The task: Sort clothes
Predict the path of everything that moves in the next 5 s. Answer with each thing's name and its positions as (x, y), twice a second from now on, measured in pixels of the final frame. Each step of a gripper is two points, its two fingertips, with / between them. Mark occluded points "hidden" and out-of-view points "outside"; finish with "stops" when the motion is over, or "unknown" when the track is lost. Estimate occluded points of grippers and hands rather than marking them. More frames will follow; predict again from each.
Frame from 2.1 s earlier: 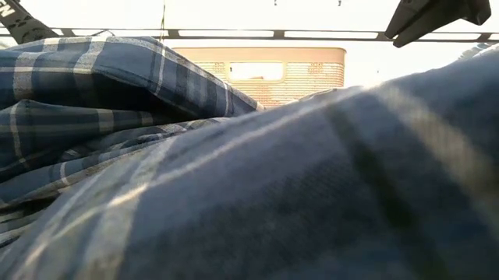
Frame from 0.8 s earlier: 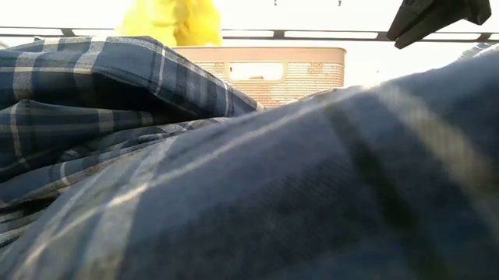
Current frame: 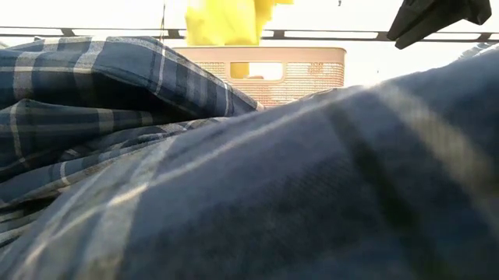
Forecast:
yellow cloth: (229, 19) (246, 73) (254, 107) (256, 105) (256, 105) (256, 105) (256, 105) (256, 105) (256, 105) (256, 105) hidden
robot's left gripper: outside (250, 47)/(252, 46) (257, 85)/(260, 83) (244, 39)/(247, 36) outside (155, 20)/(152, 13) (141, 67)/(137, 60) (139, 70)/(135, 63) (141, 65)/(137, 58) stops
robot's right gripper: (389, 39)/(396, 47) (390, 40)/(397, 47) (390, 40)/(398, 48) (390, 40)/(398, 48) (404, 38)/(411, 46) (444, 43)/(454, 50) (469, 55)/(479, 58) (473, 92)/(484, 95) (433, 29)/(427, 48) (279, 49)/(279, 69) (200, 103)/(204, 117)

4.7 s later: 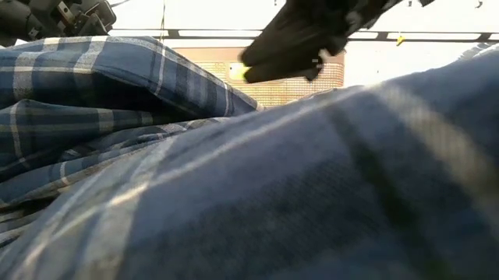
blue plaid pants: (246, 170) (246, 170) (242, 159) (244, 160) (247, 164) (248, 166) (248, 167) (248, 167) (248, 167) (248, 167) (245, 163)
robot's left gripper: (141, 64)/(137, 57) (141, 64)/(137, 57) (140, 64)/(136, 56) (141, 64)/(136, 56) (137, 72)/(133, 64) (134, 69)/(129, 61) (125, 52)/(118, 44) (122, 51)/(115, 43) stops
robot's right gripper: (241, 62)/(243, 79) (192, 102)/(195, 111) outside outside outside outside (248, 91)/(248, 91) (244, 42)/(248, 46) outside outside/(176, 2) (151, 105)/(161, 111)

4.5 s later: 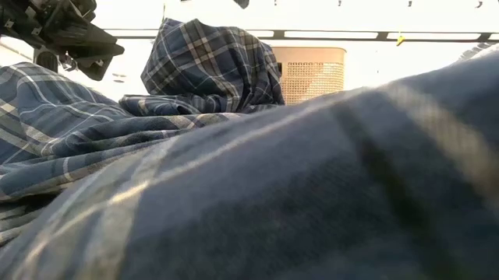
blue plaid pants: (248, 167) (245, 163) (241, 159) (238, 156) (288, 129) (296, 105) (279, 118) (284, 123) stops
robot's right gripper: outside/(176, 2) (151, 105)/(161, 111) (161, 107)/(162, 108) outside outside outside outside (222, 74)/(222, 74) (231, 133)/(231, 133) (234, 83)/(238, 85) (256, 16)/(261, 22)

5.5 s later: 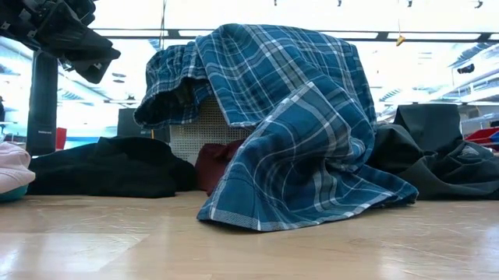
blue plaid pants: (282, 124) (282, 124) (282, 124) (279, 118) (275, 110) (255, 84) (229, 57) (232, 63) stops
robot's right gripper: outside outside (342, 30)/(349, 35) (336, 100)/(340, 103) (298, 100)/(298, 100) outside outside (254, 30)/(254, 30) (258, 77)/(260, 79) (257, 29)/(261, 37) outside

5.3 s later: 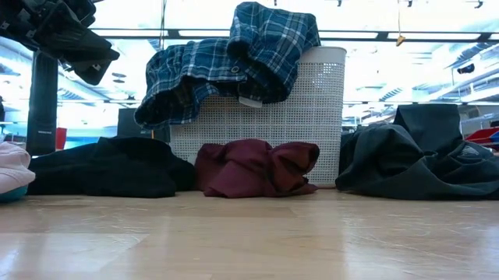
blue plaid pants: (232, 64) (231, 64) (231, 64) (230, 64) (226, 63) (222, 62) (222, 65) stops
robot's right gripper: outside (277, 10)/(279, 23) (295, 76)/(298, 85) (260, 100)/(260, 100) (193, 93)/(193, 93) (185, 20)/(185, 20) (184, 26)/(186, 24) (198, 52)/(202, 44) (203, 48)/(203, 47) (200, 48)/(203, 41) (201, 49)/(202, 49)

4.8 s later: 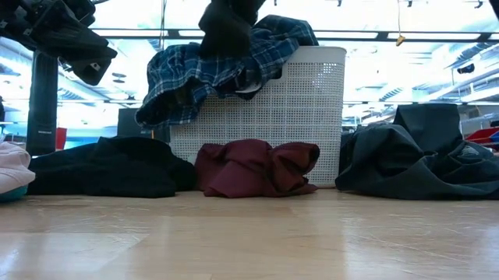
blue plaid pants: (223, 68) (226, 65) (244, 57) (255, 76) (255, 105) (256, 111) stops
robot's right gripper: (201, 55)/(203, 49) (205, 42)/(205, 42) outside (242, 48)/(242, 48) (235, 131)/(235, 131) (234, 105)/(239, 107) (264, 39)/(271, 47) (321, 13)/(328, 23) (407, 66)/(419, 73) (427, 121)/(440, 122) (424, 168)/(430, 169)

